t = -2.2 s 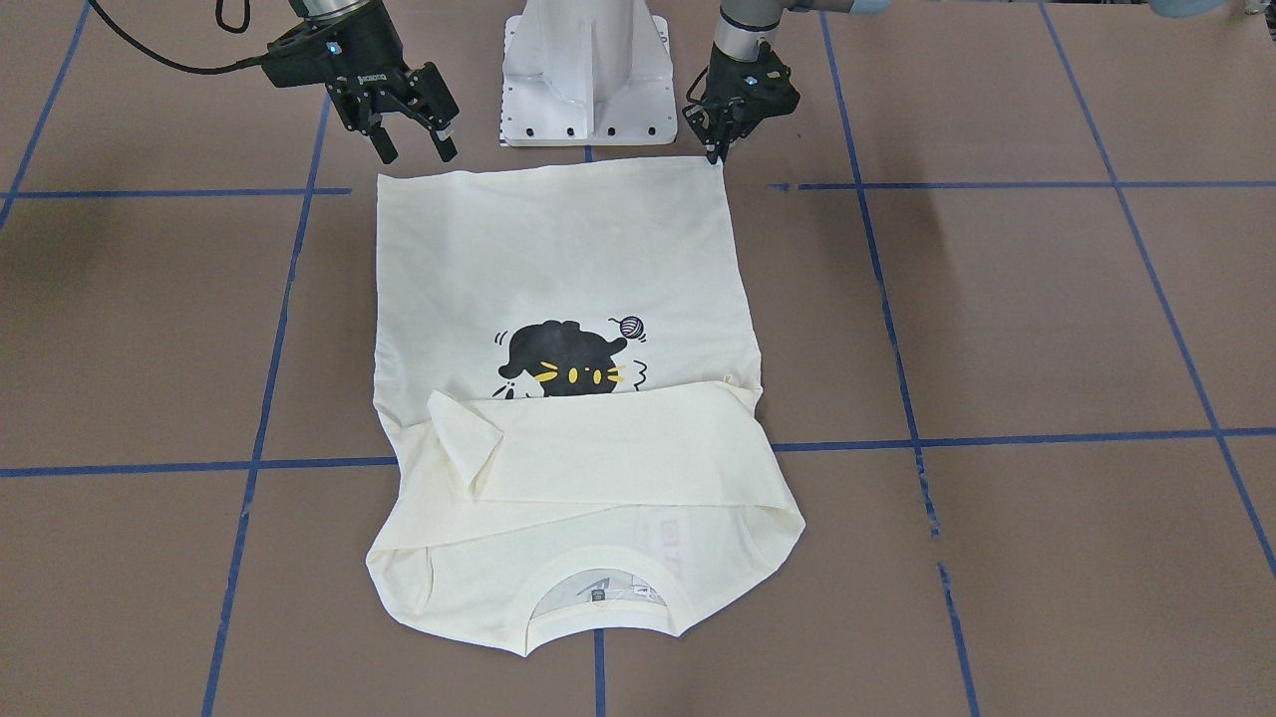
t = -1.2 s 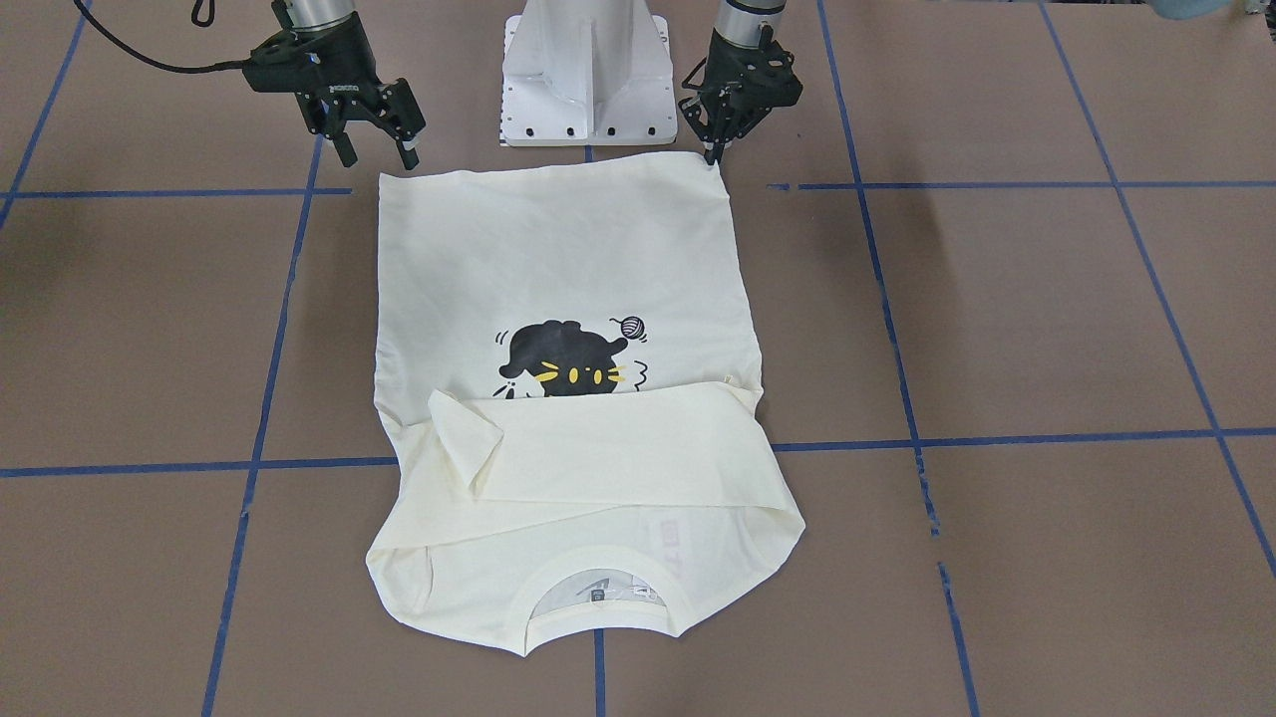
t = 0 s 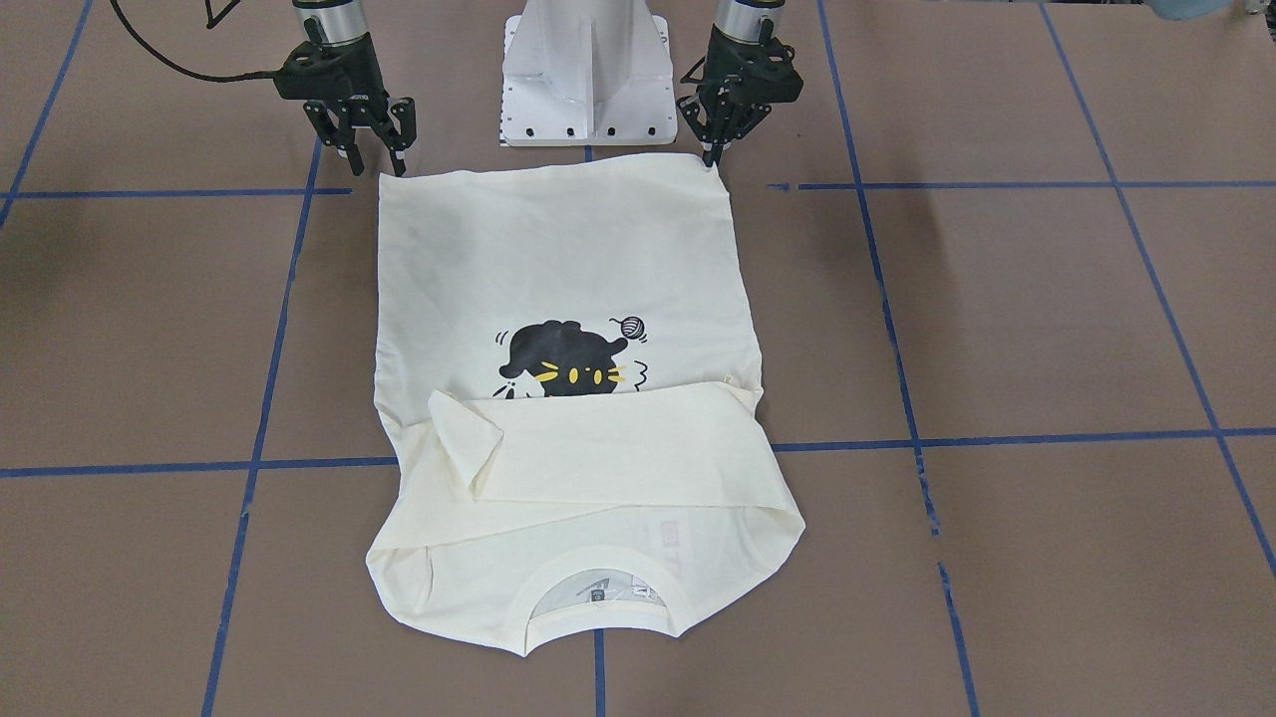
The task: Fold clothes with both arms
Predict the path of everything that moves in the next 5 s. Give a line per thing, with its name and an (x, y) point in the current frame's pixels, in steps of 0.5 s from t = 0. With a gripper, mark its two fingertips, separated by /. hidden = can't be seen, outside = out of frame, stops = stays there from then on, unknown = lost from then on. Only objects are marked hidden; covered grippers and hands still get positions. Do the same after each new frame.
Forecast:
cream T-shirt with cat print: (574, 396) (574, 396) (574, 396) (574, 396) (574, 396) (571, 369) (568, 340) (564, 311) (568, 350) (572, 392) (573, 393)
robot's left gripper: (710, 165)/(709, 165) (709, 164)/(708, 164) (709, 164)/(708, 164) (708, 164)/(707, 164) (707, 163)/(706, 163) (706, 114)/(705, 114) (735, 9)/(734, 9) (750, 114)/(749, 113) (768, 280)/(766, 280) (772, 414)/(770, 414) (782, 451)/(780, 451)
robot's right gripper: (402, 178)/(364, 177) (399, 185)/(369, 184) (391, 187)/(374, 186) (390, 186)/(378, 185) (386, 184)/(385, 184) (367, 117)/(366, 117) (345, 39)/(344, 39) (328, 110)/(327, 110) (326, 296)/(325, 296) (353, 436)/(352, 435) (369, 471)/(368, 471)

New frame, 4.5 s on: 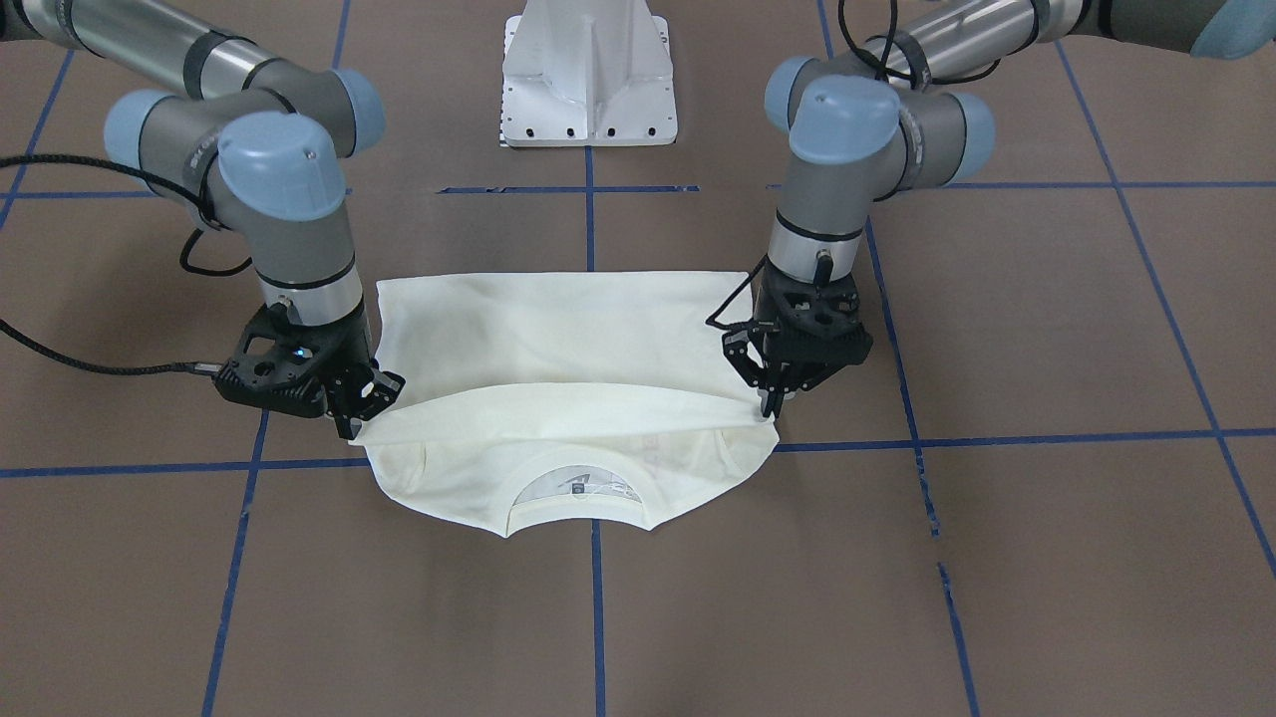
cream T-shirt with cat print: (572, 392) (573, 393) (574, 394) (574, 394) (574, 394) (574, 394) (582, 396) (595, 400) (637, 435) (680, 471) (723, 508)
robot's left gripper: (771, 411)/(770, 411) (781, 451)/(780, 451) (787, 449)/(756, 445) (784, 379)/(719, 362) (771, 310)/(717, 296) (761, 297)/(715, 286) (742, 292)/(733, 290) (780, 311)/(779, 311) (880, 463)/(879, 462) (908, 620)/(906, 620) (952, 630)/(911, 626)
robot's right gripper: (353, 433)/(351, 433) (369, 471)/(368, 471) (398, 473)/(362, 468) (419, 460)/(342, 459) (413, 453)/(337, 454) (411, 454)/(334, 454) (411, 454)/(334, 454) (411, 454)/(335, 454) (411, 455)/(335, 454) (411, 454)/(336, 453) (450, 445)/(377, 442)

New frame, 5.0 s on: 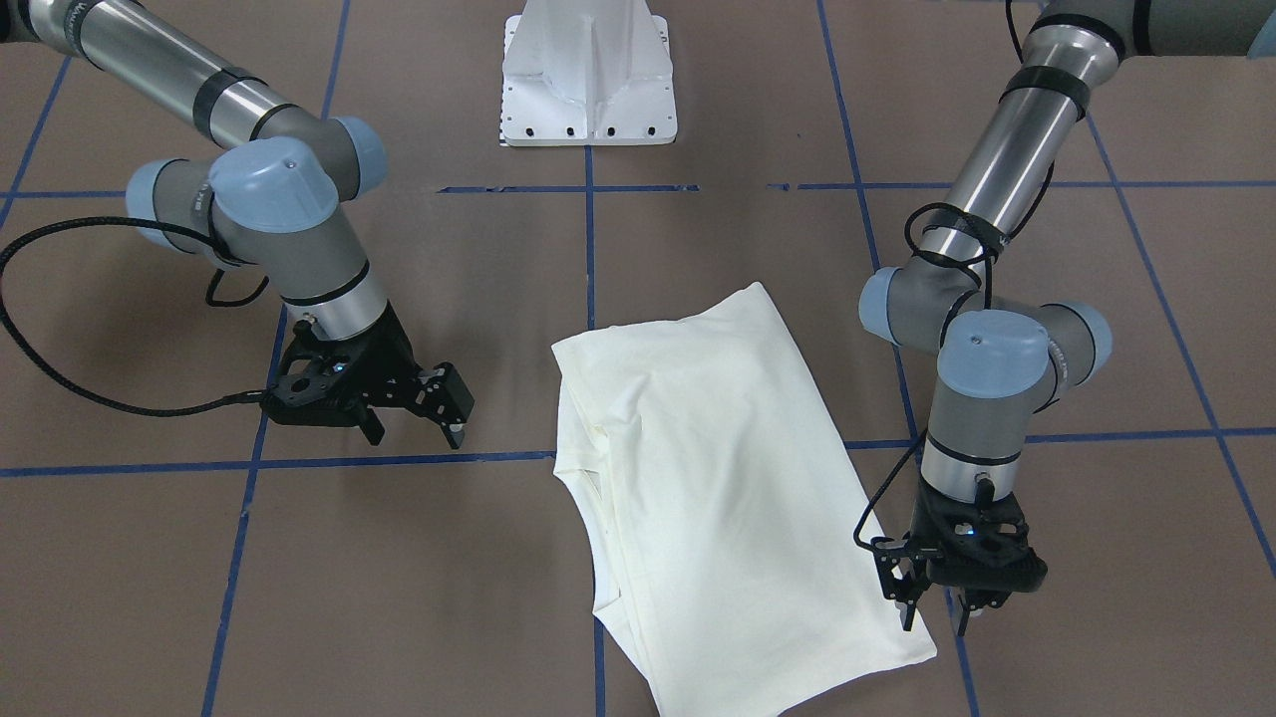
cream T-shirt with cat print: (726, 510) (726, 510) (726, 510) (726, 510) (726, 510) (720, 507) (669, 477) (619, 446) (588, 428) stops
robot's left gripper: (954, 628)/(910, 624) (973, 550)/(889, 533) (963, 517)/(881, 496) (961, 516)/(880, 495) (961, 516)/(880, 495) (961, 515)/(879, 495) (956, 514)/(875, 493) (950, 511)/(869, 490) (910, 488)/(834, 468) (801, 378)/(737, 358) (735, 288)/(696, 283)
robot's right gripper: (456, 445)/(383, 442) (562, 464)/(500, 451) (580, 458)/(536, 446) (579, 451)/(539, 443) (578, 448)/(545, 441) (570, 442)/(569, 442) (551, 420)/(550, 420) (479, 322)/(479, 322) (483, 298)/(451, 298) (466, 259)/(401, 268) (453, 246)/(391, 257)

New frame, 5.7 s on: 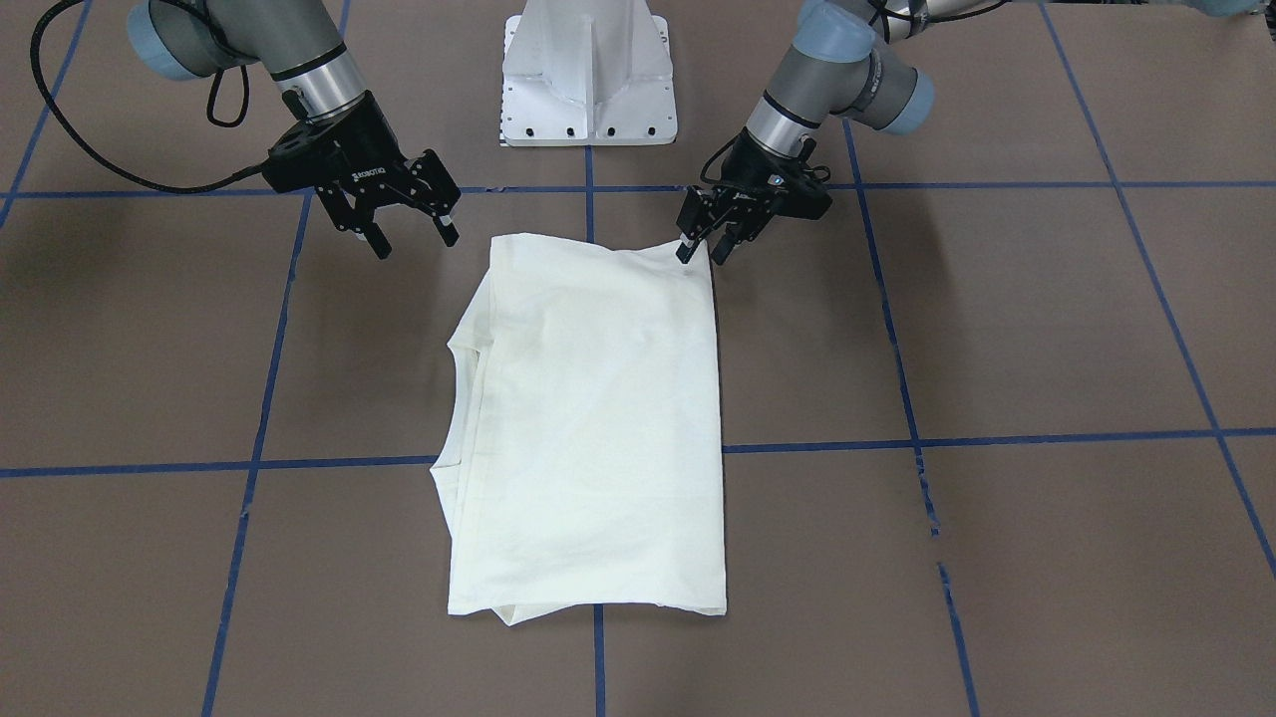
robot's left gripper: (715, 262)/(682, 260) (717, 257)/(684, 257) (712, 251)/(679, 250) (707, 249)/(676, 248) (688, 250)/(686, 250) (683, 249)/(682, 248) (676, 238)/(675, 238) stops
robot's right gripper: (453, 246)/(391, 257) (452, 246)/(390, 258) (451, 247)/(389, 258) (450, 247)/(388, 259) (450, 248)/(389, 259) (464, 250)/(409, 242) (502, 255)/(452, 234) (512, 267)/(466, 244) (528, 277)/(487, 257) stops

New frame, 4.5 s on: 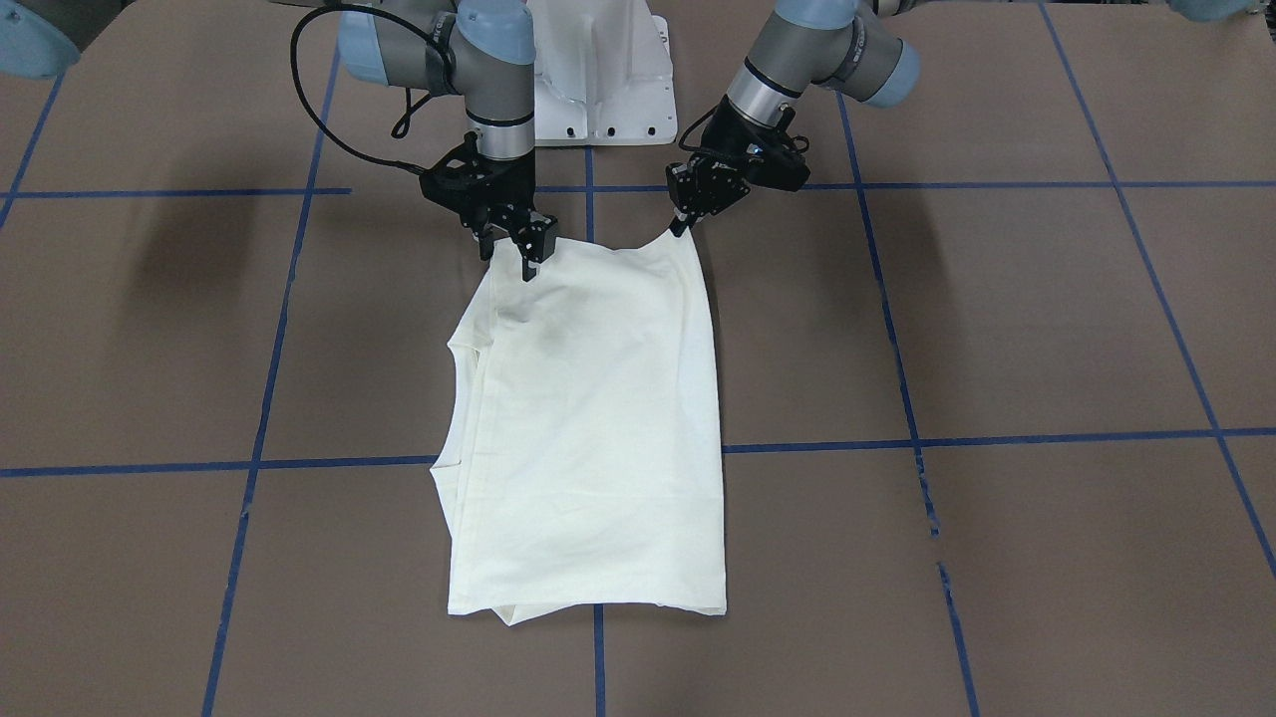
cream T-shirt with cat print: (588, 428) (588, 428) (588, 428) (587, 422) (585, 374) (583, 313) (582, 276) (582, 302) (582, 328) (582, 342) (582, 347)
robot's left gripper: (677, 235)/(676, 235) (678, 235)/(676, 235) (677, 235)/(676, 235) (676, 231)/(674, 231) (688, 158)/(687, 158) (694, 80)/(693, 79) (667, 129)/(666, 129) (675, 199)/(673, 199) (688, 274)/(686, 274) (682, 318)/(680, 318) (694, 346)/(692, 347)
robot's right gripper: (528, 279)/(489, 260) (526, 278)/(489, 260) (511, 273)/(504, 270) (512, 263)/(509, 262) (498, 193)/(495, 192) (482, 120)/(479, 120) (477, 186)/(474, 185) (483, 257)/(479, 255) (472, 300)/(469, 298) (484, 345)/(481, 343) (477, 373)/(474, 371)

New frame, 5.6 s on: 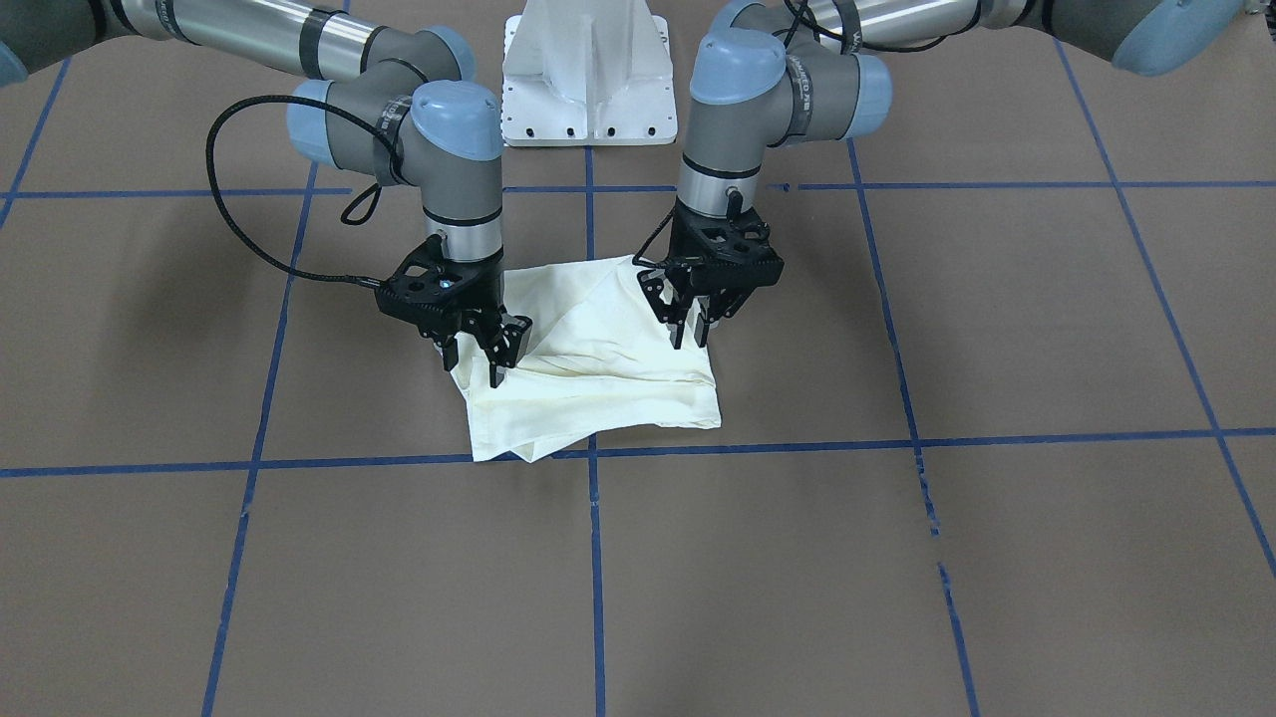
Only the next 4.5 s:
robot's left gripper: (697, 345)/(681, 346) (731, 336)/(661, 332) (735, 333)/(662, 327) (739, 330)/(666, 323) (734, 323)/(662, 316) (717, 301)/(654, 290) (685, 283)/(641, 275) (673, 283)/(649, 278) (665, 280)/(663, 280) (675, 278)/(652, 274)
robot's right gripper: (494, 384)/(456, 370) (534, 351)/(465, 338) (542, 360)/(473, 350) (511, 421)/(441, 406) (437, 485)/(362, 464) (424, 491)/(345, 475) stops

